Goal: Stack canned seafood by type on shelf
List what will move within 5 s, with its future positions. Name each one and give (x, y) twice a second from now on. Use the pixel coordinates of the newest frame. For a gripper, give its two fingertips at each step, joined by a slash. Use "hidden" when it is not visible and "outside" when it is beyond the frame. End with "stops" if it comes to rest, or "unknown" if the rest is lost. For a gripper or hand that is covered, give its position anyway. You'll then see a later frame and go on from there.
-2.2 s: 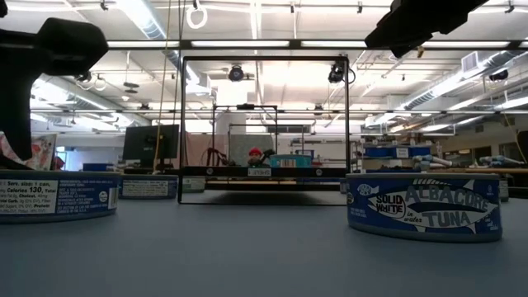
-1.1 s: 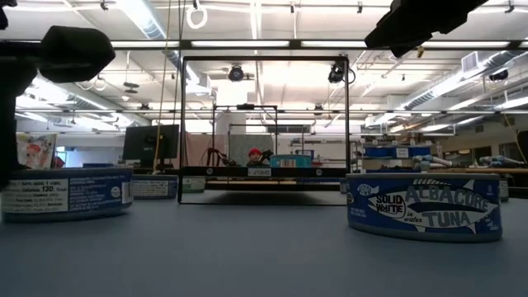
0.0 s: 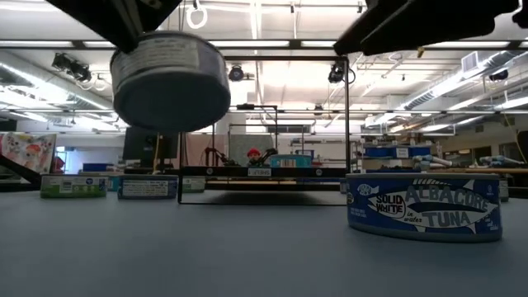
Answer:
blue tuna can with white nutrition label: (170, 82) (188, 58) (195, 43) (197, 35) hidden hidden hidden hidden hidden (321, 0) (321, 0)
robot's left gripper: (134, 44)/(134, 44) (156, 5)/(156, 5) outside outside outside outside outside outside outside outside outside
robot's right gripper: (363, 51)/(335, 51) (274, 45)/(256, 6) (224, 54)/(216, 7) (219, 30)/(212, 5) outside outside outside outside outside outside outside

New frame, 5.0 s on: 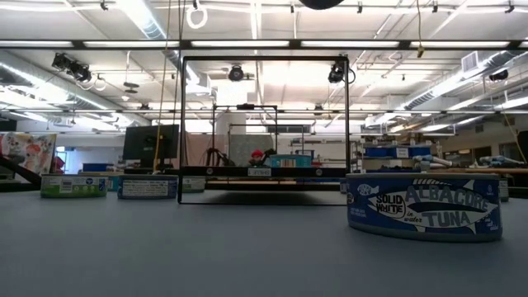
blue tuna can with white nutrition label: (321, 0) (334, 32) (335, 71) (318, 118) (307, 144) (304, 150) (302, 151) (296, 156) (294, 159) stops
robot's right gripper: outside (352, 17)/(347, 7) (341, 80)/(339, 68) (325, 123)/(322, 111) (313, 151)/(310, 137) (312, 158)/(307, 137) (306, 154)/(301, 134) (300, 159)/(294, 141) (297, 158)/(290, 143) (305, 136)/(301, 126) (314, 98)/(314, 98)

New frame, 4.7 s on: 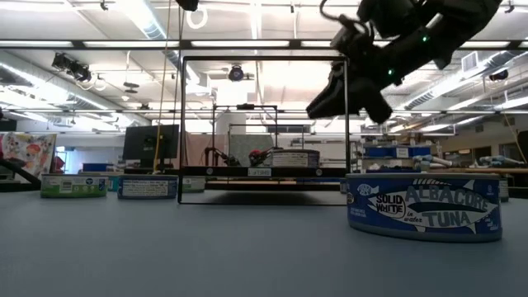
green Bumble Bee tuna can: (73, 186) (73, 186) (73, 186) (73, 186) (73, 186) (73, 186) (73, 186) (74, 186) (75, 186) (75, 186) (83, 181)
robot's left gripper: outside outside (228, 3)/(228, 3) (198, 19)/(198, 19) (180, 41)/(180, 41) (140, 72)/(140, 72) (84, 115)/(81, 114) (87, 150)/(80, 153) (83, 171)/(78, 176) (79, 180)/(75, 186) (84, 178)/(84, 178)
robot's right gripper: (308, 115)/(307, 110) (317, 97)/(317, 97) (330, 104)/(330, 104) (324, 115)/(324, 115) (328, 107)/(328, 107) (361, 107)/(361, 107) (364, 100)/(364, 100) stops

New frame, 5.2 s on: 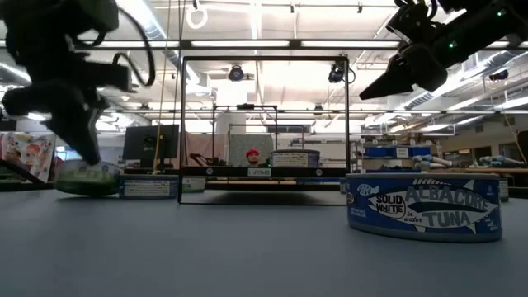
green Bumble Bee tuna can: (87, 177) (83, 155) (43, 167) (17, 171) (10, 179) (2, 200) (2, 200) (15, 201) (28, 192) (46, 179) (50, 177)
robot's left gripper: (96, 163)/(96, 163) (85, 127)/(85, 127) outside outside outside outside outside outside outside outside outside
robot's right gripper: (360, 97)/(360, 97) (360, 84)/(360, 84) (365, 52)/(365, 52) (344, 9)/(344, 9) outside outside outside outside outside outside outside

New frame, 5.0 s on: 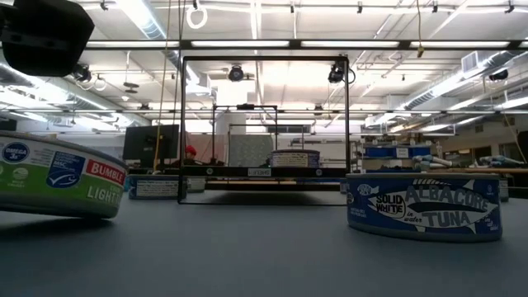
green Bumble Bee tuna can: (50, 177) hidden hidden hidden hidden hidden (141, 39) hidden hidden (269, 26) (276, 87)
robot's left gripper: outside outside (39, 123)/(39, 123) (64, 98)/(64, 98) (59, 76)/(47, 74) outside outside outside outside (176, 9)/(176, 9) (187, 48)/(187, 48)
robot's right gripper: outside (46, 106)/(107, 81) (61, 172)/(110, 121) (73, 184)/(113, 134) (71, 157)/(95, 129) (72, 129)/(95, 102) (152, 23)/(161, 9) outside outside (271, 25)/(269, 19) (278, 88)/(277, 79)

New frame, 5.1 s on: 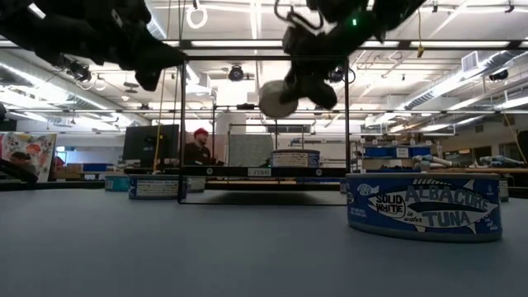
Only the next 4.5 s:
green Bumble Bee tuna can: (278, 99) (290, 120) (291, 136) (292, 151) (290, 153) stops
robot's right gripper: (280, 100)/(279, 91) (291, 122)/(289, 113) (290, 145)/(287, 136) (291, 153)/(288, 137) (291, 154)/(287, 138) (288, 150)/(285, 135) (289, 151)/(285, 135) (298, 112)/(299, 105) (323, 128)/(323, 128) (347, 123)/(347, 123)

